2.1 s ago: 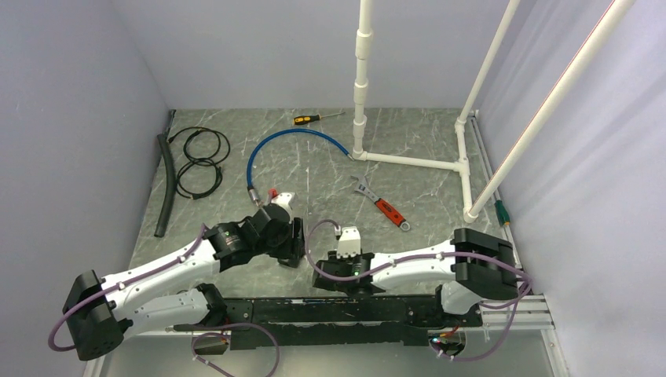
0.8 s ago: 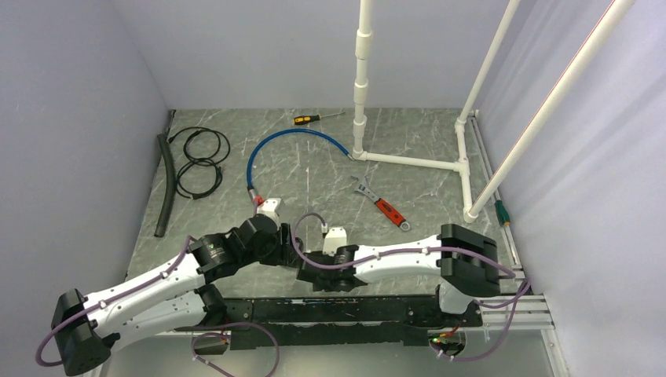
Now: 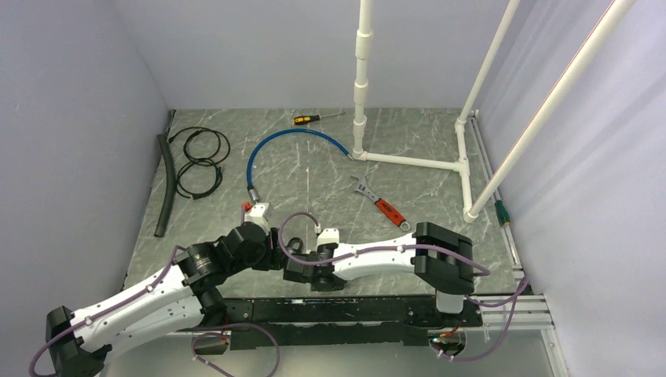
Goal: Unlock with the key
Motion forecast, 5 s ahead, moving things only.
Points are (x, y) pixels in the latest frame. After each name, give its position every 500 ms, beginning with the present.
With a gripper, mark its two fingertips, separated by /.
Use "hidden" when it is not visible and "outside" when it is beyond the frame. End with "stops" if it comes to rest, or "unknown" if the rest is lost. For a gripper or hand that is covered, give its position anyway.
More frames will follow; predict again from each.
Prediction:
key with black head: hidden hidden hidden hidden (338, 262) (338, 262) (337, 260) (332, 252) (327, 237) (327, 230) (322, 230)
robot's left gripper: (274, 255)/(289, 256) (275, 256)/(290, 257) (288, 253)/(303, 254) (308, 253)/(321, 253) (322, 251)/(333, 251) (332, 251)/(339, 251) (339, 251)/(339, 251) (328, 243)/(328, 243) (320, 222)/(320, 222) (321, 217)/(321, 217) (315, 217)/(315, 217)
robot's right gripper: (323, 283)/(334, 282) (325, 282)/(333, 282) (333, 280)/(341, 280) (337, 274)/(345, 273) (337, 268)/(344, 266) (335, 269)/(342, 266) (336, 269)/(343, 265) (337, 265)/(355, 256) (341, 251)/(346, 245) (339, 238)/(343, 234) (332, 224)/(336, 222)

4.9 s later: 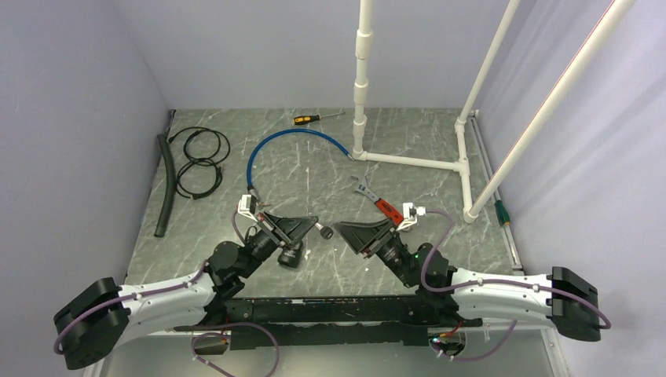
key with black head: (324, 230) (315, 228) (312, 228) (311, 228) (313, 227) (326, 223) (352, 222) (373, 232) stops
robot's left gripper: (316, 217)/(316, 217) (307, 215)/(307, 215) (303, 216)/(303, 216) (302, 215)/(302, 215) (301, 216)/(301, 216) (302, 222)/(300, 217) (277, 240)/(300, 234) (267, 248)/(297, 256) (274, 250)/(301, 262) (280, 250)/(302, 258) (286, 253)/(301, 258)
robot's right gripper: (335, 224)/(339, 223) (323, 224)/(326, 222) (311, 225)/(314, 224) (308, 227)/(310, 227) (307, 226)/(308, 226) (312, 226)/(313, 226) (356, 223)/(357, 223) (374, 232)/(374, 232) stops

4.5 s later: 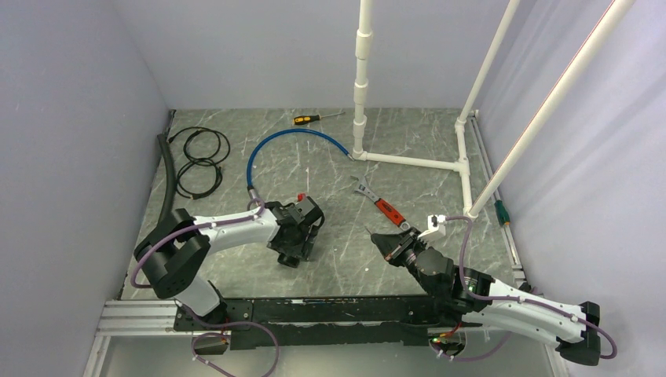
black padlock: (291, 252) (298, 245) (305, 238) (296, 236) (287, 234) (297, 232) (301, 231) (300, 231) (296, 234) (287, 238) (275, 251)
key with black head: (373, 235) (373, 234) (373, 233) (358, 232) (337, 244) (326, 250) (316, 250) (314, 247) (313, 246) (310, 257) (303, 264)
robot's left gripper: (281, 251)/(302, 258) (286, 253)/(301, 258) (299, 241)/(315, 241) (296, 236)/(306, 228) (285, 242)/(290, 228) (302, 236)/(306, 222) (303, 235)/(307, 222) (303, 235)/(307, 222) (298, 238)/(303, 225) (291, 241)/(298, 227) (273, 260)/(284, 245)
robot's right gripper: (374, 235)/(374, 235) (374, 236)/(375, 236) (374, 235)/(375, 235) (359, 231)/(360, 231) (337, 244)/(338, 244) (327, 249)/(328, 249) (317, 249)/(318, 248) (316, 247)/(316, 246) (314, 245)/(314, 244) (310, 261)/(311, 260) (305, 263)/(305, 262)

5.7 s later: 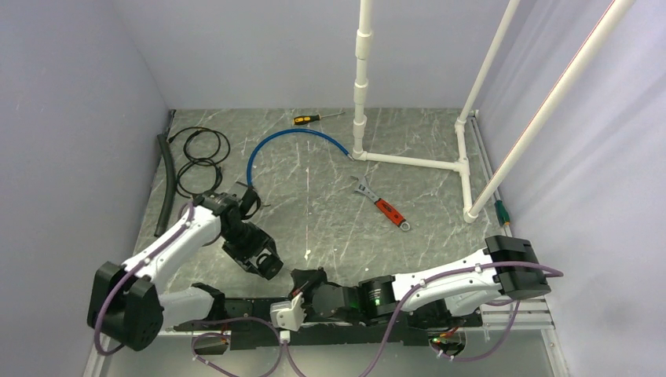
key with black head: (292, 274) (288, 277) (286, 275) (284, 273) (283, 271) (281, 271) (279, 271) (277, 268) stops
robot's left gripper: (264, 273)/(277, 259) (266, 273)/(280, 260) (266, 274)/(280, 262) (265, 272)/(279, 260) (263, 270)/(278, 258) (263, 269)/(277, 258) (262, 268)/(276, 257) (261, 265)/(276, 255) (265, 262)/(279, 250) stops
robot's right gripper: (293, 274)/(292, 273) (288, 277)/(287, 276) (285, 273)/(285, 273) (284, 271)/(284, 270) (282, 269)/(282, 269) (280, 269)/(280, 268) (278, 268)/(278, 268) (277, 268)/(277, 267) (278, 264)/(277, 264) (275, 263)/(274, 263) (273, 259)/(273, 259)

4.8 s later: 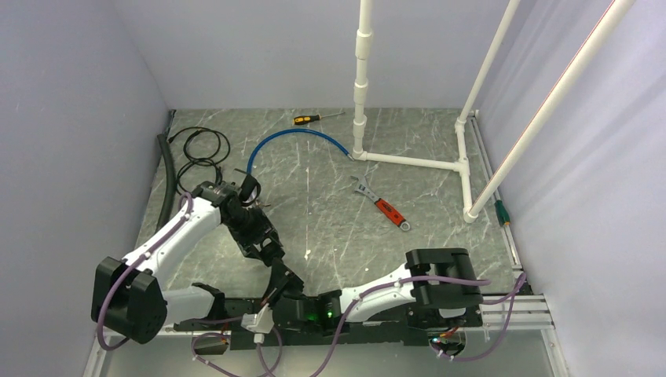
black padlock: (271, 251) (271, 250) (271, 250) (272, 249) (273, 247) (274, 245) (276, 245) (277, 244) (278, 242) (285, 239) (299, 235)
key with black head: (277, 265) (278, 265) (278, 264) (279, 263) (280, 260) (281, 258) (282, 258) (283, 258) (284, 258) (291, 257) (307, 253)
robot's left gripper: (266, 259)/(281, 248) (266, 260)/(280, 248) (268, 265)/(283, 253) (270, 258)/(285, 247) (269, 251)/(283, 240) (270, 246)/(283, 236) (271, 247)/(285, 236) (273, 247)/(285, 237) (272, 247)/(285, 237) (270, 241)/(287, 227) (265, 235)/(282, 229)
robot's right gripper: (274, 260)/(273, 260) (276, 265)/(264, 249) (280, 281)/(271, 258) (287, 288)/(301, 251) (298, 239)/(321, 228) (287, 249)/(305, 246) (277, 244)/(291, 244) (274, 246)/(283, 246) (273, 247)/(280, 247) (286, 242)/(293, 243) (313, 230)/(319, 230)

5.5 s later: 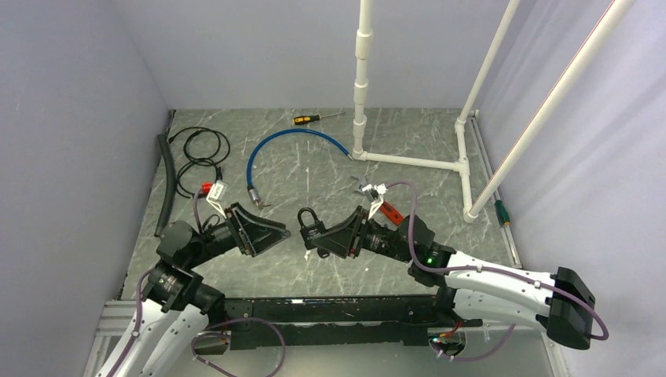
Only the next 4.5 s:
black padlock: (312, 230) (302, 232) (294, 232) (289, 230) (287, 229) (284, 230) (282, 232) (281, 232) (283, 232) (287, 230)
key with black head: (322, 250) (313, 252) (306, 252) (301, 250) (296, 250) (296, 250) (295, 249) (294, 248) (295, 246) (299, 245)
robot's right gripper: (313, 239)/(315, 235) (302, 243)/(303, 239) (297, 241)/(297, 238) (291, 240)/(291, 238) (287, 240)/(287, 238) (286, 239)/(287, 237) (288, 239)/(290, 237) (298, 234)/(302, 227) (308, 240)/(314, 236) (302, 250)/(306, 249)

